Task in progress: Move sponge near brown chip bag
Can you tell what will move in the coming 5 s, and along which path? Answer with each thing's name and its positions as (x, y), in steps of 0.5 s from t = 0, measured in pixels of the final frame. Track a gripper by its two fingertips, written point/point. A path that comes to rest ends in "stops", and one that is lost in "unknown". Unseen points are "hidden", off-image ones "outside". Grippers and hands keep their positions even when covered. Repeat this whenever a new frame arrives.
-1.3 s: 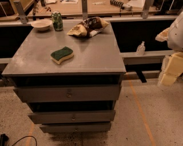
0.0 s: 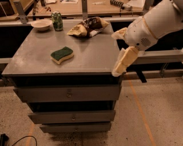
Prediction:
green and yellow sponge: (62, 55) (62, 55) (62, 55) (62, 55) (62, 55) (62, 55) (62, 54) (61, 53) (61, 48) (65, 39) (74, 32)
robot gripper: (115, 75)/(112, 36) (99, 70)/(102, 35) (84, 66)/(91, 34) (77, 64)/(88, 34) (68, 60)/(82, 35) (64, 60)/(78, 36) (61, 58)/(72, 40) (59, 56)/(67, 44) (60, 52)/(67, 39) (62, 43)/(71, 31) (71, 35)/(79, 26)

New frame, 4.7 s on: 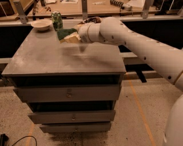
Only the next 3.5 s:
green and yellow sponge: (67, 35) (77, 32) (85, 33) (87, 33) (89, 33) (90, 33) stops
robot gripper: (64, 39)/(74, 27) (73, 36)/(82, 26) (81, 36)/(90, 28) (81, 39)/(92, 28) (82, 42)/(94, 29) (82, 44)/(96, 29) (81, 43)/(96, 28) (88, 45)/(110, 28)

